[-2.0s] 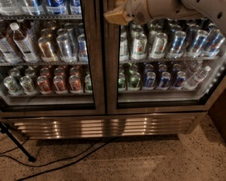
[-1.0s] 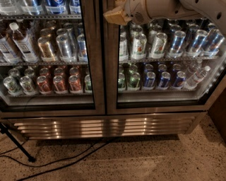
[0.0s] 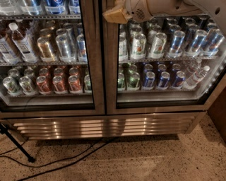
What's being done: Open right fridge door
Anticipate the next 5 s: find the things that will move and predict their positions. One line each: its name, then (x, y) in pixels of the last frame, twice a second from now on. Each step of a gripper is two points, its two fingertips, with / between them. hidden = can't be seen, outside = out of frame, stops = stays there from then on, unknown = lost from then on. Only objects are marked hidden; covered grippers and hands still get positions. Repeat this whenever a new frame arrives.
robot gripper: (104, 14)/(106, 12) (104, 14)/(107, 12) (105, 14)/(107, 12) (105, 14)/(107, 12) (107, 11)/(109, 9) (108, 9)/(110, 7) (108, 9)/(110, 7) (108, 9)/(110, 7) (108, 8)/(110, 6) stops

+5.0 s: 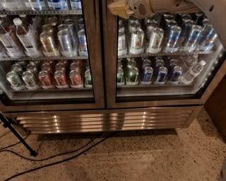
robot gripper: (109, 7)/(111, 5) (109, 7)/(111, 5) (107, 14)/(111, 4) (103, 24)/(110, 2) (102, 31)/(111, 1) (101, 32)/(111, 1) (100, 33)/(110, 2) (98, 34)/(108, 3) (96, 36)/(107, 4) stops

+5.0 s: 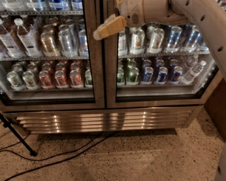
robot gripper: (96, 36)/(107, 4) (95, 36)/(106, 4) (95, 36)/(105, 5) (95, 37)/(105, 6) (95, 37)/(104, 6) (95, 37)/(101, 9) (95, 36)/(98, 12) (93, 29)/(98, 12) (94, 20)/(97, 12) (96, 14)/(97, 11) (96, 14)/(97, 11)

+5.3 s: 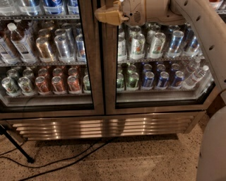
robot gripper: (96, 14)/(98, 11) (97, 14)/(98, 11) (97, 14)/(99, 11) (97, 13)/(98, 11) (97, 13)/(98, 11) (97, 13)/(98, 10) (97, 13)/(99, 10) (98, 12)/(100, 10) (100, 11)/(101, 9) (100, 9)/(101, 7) (96, 8)/(98, 5)

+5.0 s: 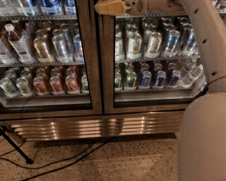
robot gripper: (96, 8)/(98, 5) (97, 12)/(99, 9) (97, 14)/(99, 10) (95, 12)/(97, 9) (93, 12)/(95, 8) (93, 10)/(95, 7) (93, 9)/(94, 6) (93, 7)/(94, 4) stops

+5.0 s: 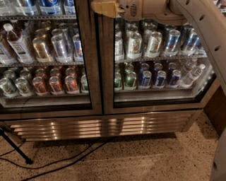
robot gripper: (93, 6)/(94, 4) (93, 6)/(94, 4) (93, 7)/(94, 4) (93, 7)/(94, 4) (93, 7)/(95, 5) (93, 6)/(95, 4) (94, 4)/(95, 2) (94, 2)/(96, 1) stops

